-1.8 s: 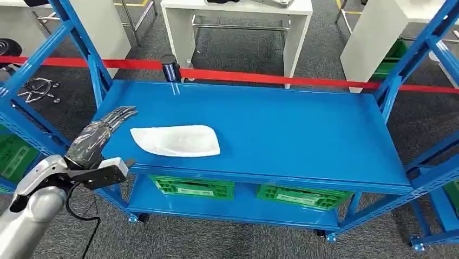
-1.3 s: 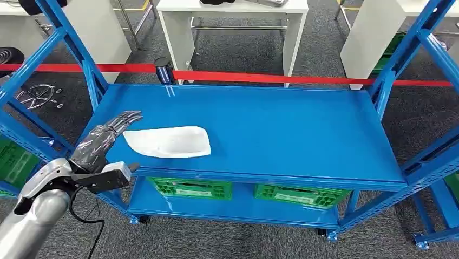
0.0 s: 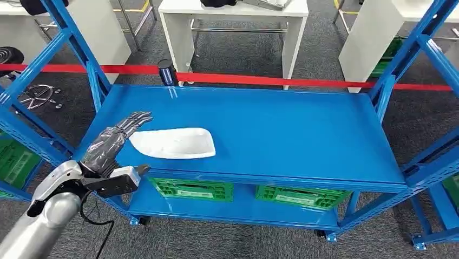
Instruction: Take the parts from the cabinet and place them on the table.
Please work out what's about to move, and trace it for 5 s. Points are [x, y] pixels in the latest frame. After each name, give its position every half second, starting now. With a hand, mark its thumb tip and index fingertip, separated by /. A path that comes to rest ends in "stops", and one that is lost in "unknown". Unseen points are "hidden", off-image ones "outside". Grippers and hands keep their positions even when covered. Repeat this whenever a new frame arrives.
white plastic mirror cover: [174, 143] [176, 153] [178, 163] [179, 172] [173, 178] [167, 182] [153, 185] [156, 185] [159, 184] [162, 182] [166, 179]
left robot hand: [149, 167]/[152, 118] [148, 167]/[155, 119] [148, 167]/[157, 120] [148, 168]/[160, 122] [155, 174]/[164, 126] [166, 198]/[176, 149] [162, 218]/[180, 173] [160, 217]/[176, 172] [159, 215]/[173, 171] [159, 207]/[173, 164] [158, 199]/[173, 158]

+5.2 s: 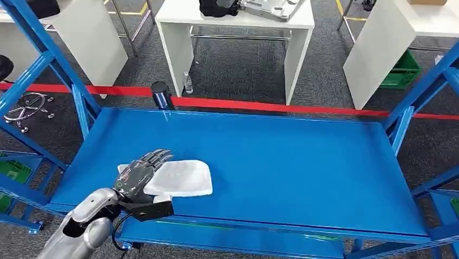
white plastic mirror cover: [168, 178] [172, 177] [168, 173] [168, 169] [168, 170] [173, 144] [140, 167] [106, 191] [104, 202] [122, 205] [156, 190]
left robot hand: [158, 196]/[173, 156] [165, 196]/[183, 157] [170, 192]/[183, 171] [173, 182]/[176, 170] [172, 181]/[174, 168] [157, 163]/[150, 145] [132, 180]/[125, 158] [107, 197]/[99, 171] [106, 205]/[102, 178] [123, 208]/[123, 181] [140, 205]/[143, 172]

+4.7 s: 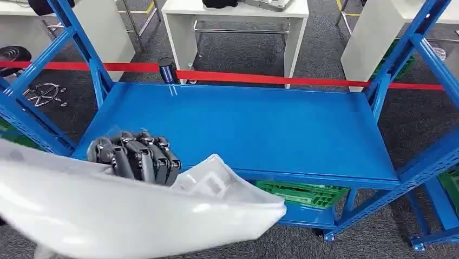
white plastic mirror cover: [129, 206] [174, 180] [193, 187] [202, 200] [198, 214] [192, 224] [186, 226] [181, 228] [185, 226] [190, 225] [196, 224]
left robot hand: [129, 209]/[132, 182] [147, 202]/[150, 165] [155, 208]/[160, 171] [159, 216]/[168, 180] [152, 228]/[169, 203] [145, 236]/[166, 224] [142, 238]/[163, 228] [140, 238]/[160, 228] [143, 238]/[163, 229] [146, 237]/[165, 227] [150, 235]/[169, 225]

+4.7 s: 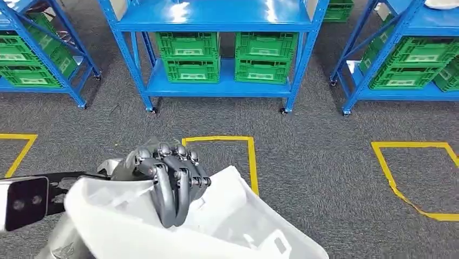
white plastic mirror cover: [194, 225] [198, 224] [205, 223] [217, 222] [232, 217] [240, 212] [245, 209] [264, 219] [253, 221] [242, 223] [231, 225]
left robot hand: [147, 236]/[167, 226] [151, 235]/[170, 224] [159, 232]/[175, 220] [170, 226]/[183, 215] [179, 221]/[194, 201] [185, 214]/[199, 193] [191, 210]/[203, 187] [205, 211]/[222, 191] [195, 217]/[211, 199] [186, 223]/[199, 207] [176, 228]/[187, 215]

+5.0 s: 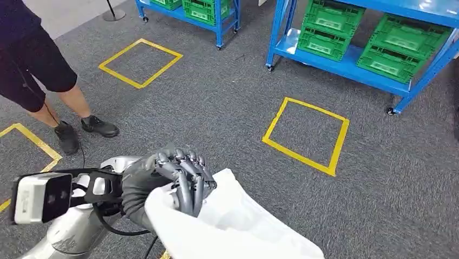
white plastic mirror cover: [231, 225] [235, 225] [240, 225] [244, 225] [238, 224] [240, 225] [242, 228] [245, 232] stops
left robot hand: [176, 228]/[187, 215] [181, 225]/[195, 210] [187, 223]/[202, 205] [192, 220]/[209, 200] [189, 218]/[204, 197] [191, 219]/[206, 198] [194, 223]/[209, 200] [194, 226]/[211, 207] [194, 226]/[211, 209] [193, 228]/[211, 211] [191, 229]/[210, 213]
human hand: outside outside outside [84, 29]/[78, 29] [119, 18]/[113, 18] [158, 14]/[154, 13] [199, 11]/[196, 9] [239, 13]/[235, 10] [242, 14]/[238, 11] [279, 19]/[276, 15] [316, 24]/[313, 20]

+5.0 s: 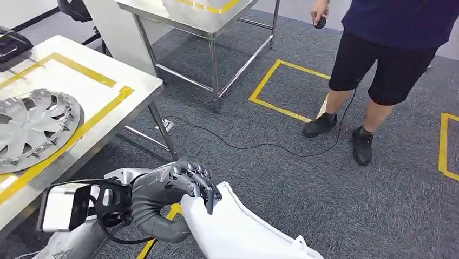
white plastic mirror cover: [244, 235] [244, 234] [243, 234] [243, 234] [244, 234] [245, 232] [247, 230] [250, 228] [251, 226] [247, 226] [247, 228]
left robot hand: [191, 229]/[210, 213] [191, 229]/[210, 214] [191, 229]/[210, 214] [193, 229]/[211, 213] [194, 228]/[212, 212] [194, 227]/[212, 210] [194, 225]/[212, 208] [196, 223]/[215, 203] [197, 222]/[217, 198] [195, 222]/[214, 200] [195, 224]/[214, 202]
human hand: [316, 24]/[313, 20] [369, 41]/[367, 35] [423, 57]/[422, 51] outside outside outside outside outside outside outside outside

